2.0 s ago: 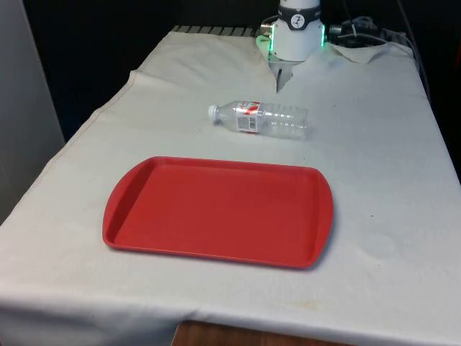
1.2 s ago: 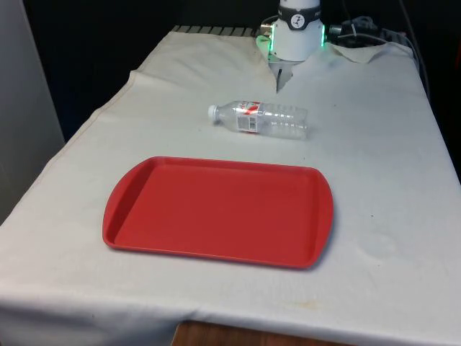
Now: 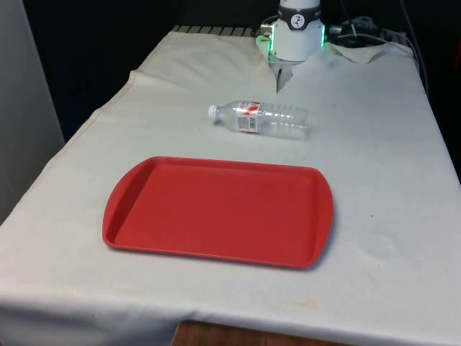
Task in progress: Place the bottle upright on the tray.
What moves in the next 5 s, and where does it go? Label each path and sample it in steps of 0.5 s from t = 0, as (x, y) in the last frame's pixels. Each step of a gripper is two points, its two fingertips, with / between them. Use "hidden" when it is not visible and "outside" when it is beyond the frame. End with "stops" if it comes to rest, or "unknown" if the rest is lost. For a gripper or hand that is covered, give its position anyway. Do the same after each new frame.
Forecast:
black two-finger gripper: outside outside outside (271, 32)/(317, 37) (269, 49)/(314, 55) (268, 69)/(311, 74) (266, 88)/(309, 94) (261, 98)/(303, 104) (252, 95)/(293, 101) (242, 92)/(283, 98) (234, 92)/(275, 98)

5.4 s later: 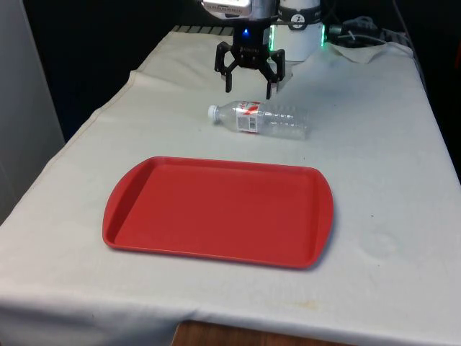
black two-finger gripper: (228, 92)/(268, 99) (229, 92)/(267, 100) (230, 92)/(267, 101) (230, 91)/(265, 101) (231, 90)/(264, 102) (232, 90)/(263, 103) (233, 90)/(261, 104) (233, 90)/(260, 105) (235, 91)/(258, 106) stops

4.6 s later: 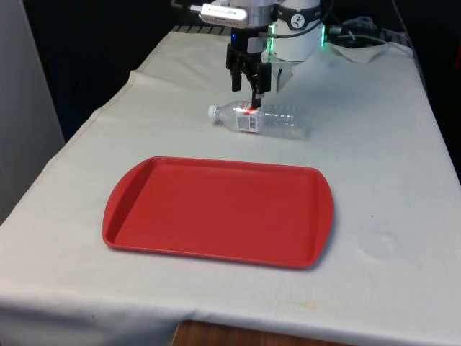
black two-finger gripper: (236, 90)/(256, 107) (238, 90)/(255, 107) (239, 90)/(254, 107) (241, 90)/(252, 107) (242, 90)/(251, 107) (244, 89)/(249, 107) (245, 89)/(248, 107) (246, 90)/(246, 108) (248, 91)/(243, 109) (249, 92)/(242, 110) (253, 92)/(242, 109)

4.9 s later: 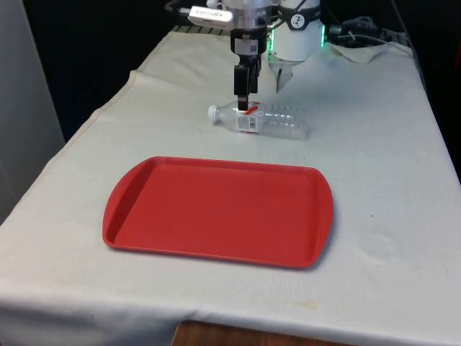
black two-finger gripper: (253, 92)/(243, 110) (251, 92)/(240, 109) (251, 91)/(238, 108) (254, 94)/(241, 112) (254, 97)/(242, 115) (255, 96)/(242, 114) (255, 96)/(243, 114) (254, 98)/(242, 116) (253, 99)/(241, 118) (247, 102)/(237, 122) (241, 105)/(233, 125)

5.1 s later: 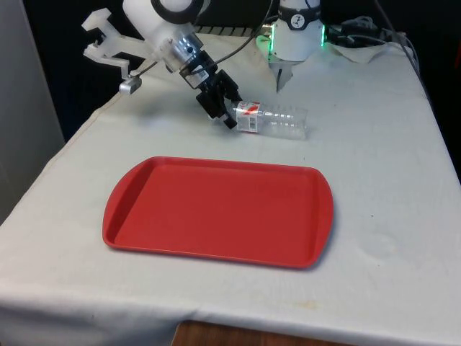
black two-finger gripper: (240, 105)/(232, 126) (238, 107)/(231, 128) (240, 106)/(232, 127) (243, 105)/(234, 125) (245, 104)/(236, 124) (247, 103)/(237, 123) (250, 103)/(239, 123) (250, 104)/(240, 123) (250, 103)/(239, 123) (251, 105)/(241, 121) (251, 107)/(245, 119)

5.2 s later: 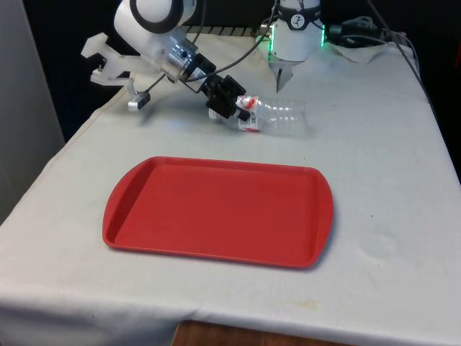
clear plastic bottle: (259, 115) (261, 112) (264, 100) (266, 84) (267, 65) (266, 50) (264, 43) (263, 39) (262, 35) (261, 40) (259, 46)
black two-finger gripper: (251, 107)/(247, 118) (253, 105)/(249, 115) (255, 93)/(251, 103) (256, 78)/(252, 88) (256, 61)/(252, 70) (255, 47)/(251, 55) (254, 39)/(249, 47) (252, 36)/(248, 43) (251, 32)/(247, 39) (249, 36)/(245, 43) (247, 42)/(243, 49)

